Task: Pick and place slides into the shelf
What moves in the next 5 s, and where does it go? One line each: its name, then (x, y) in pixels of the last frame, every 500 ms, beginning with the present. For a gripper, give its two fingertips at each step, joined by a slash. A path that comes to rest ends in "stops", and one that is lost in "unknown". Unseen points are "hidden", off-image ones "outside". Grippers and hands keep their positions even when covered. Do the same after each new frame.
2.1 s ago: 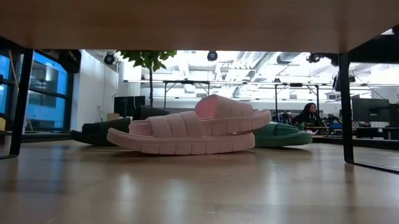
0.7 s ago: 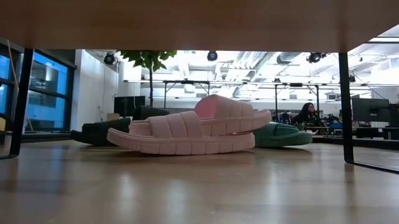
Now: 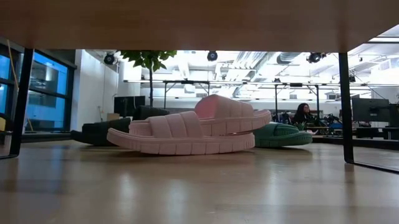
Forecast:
right gripper: outside outside outside (279, 63)/(282, 65) (270, 70)/(272, 73) (261, 68)/(263, 70) (260, 66)/(262, 68) (258, 73)/(260, 77) (255, 83)/(258, 88) (252, 92)/(256, 99) (249, 98)/(251, 104)

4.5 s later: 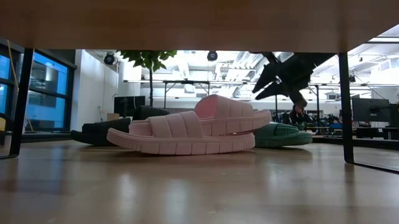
pair of green slides: (269, 134) (269, 134) (269, 134) (269, 134) (269, 134) (269, 134) (268, 133) (268, 133) (266, 128) (264, 113) (263, 98)
right gripper: (252, 92)/(256, 99) (249, 98)/(251, 104) (245, 104)/(247, 110) (242, 109)/(244, 115) (244, 112)/(245, 117) (246, 114)/(247, 120) (248, 117)/(250, 120) (248, 117)/(250, 120) (244, 111)/(246, 114) (242, 95)/(247, 102) (242, 80)/(249, 90)

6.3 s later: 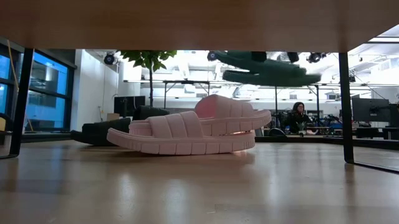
pair of green slides: (267, 68) (275, 57) (282, 48) (282, 47) (282, 46) (282, 45) hidden hidden hidden hidden hidden

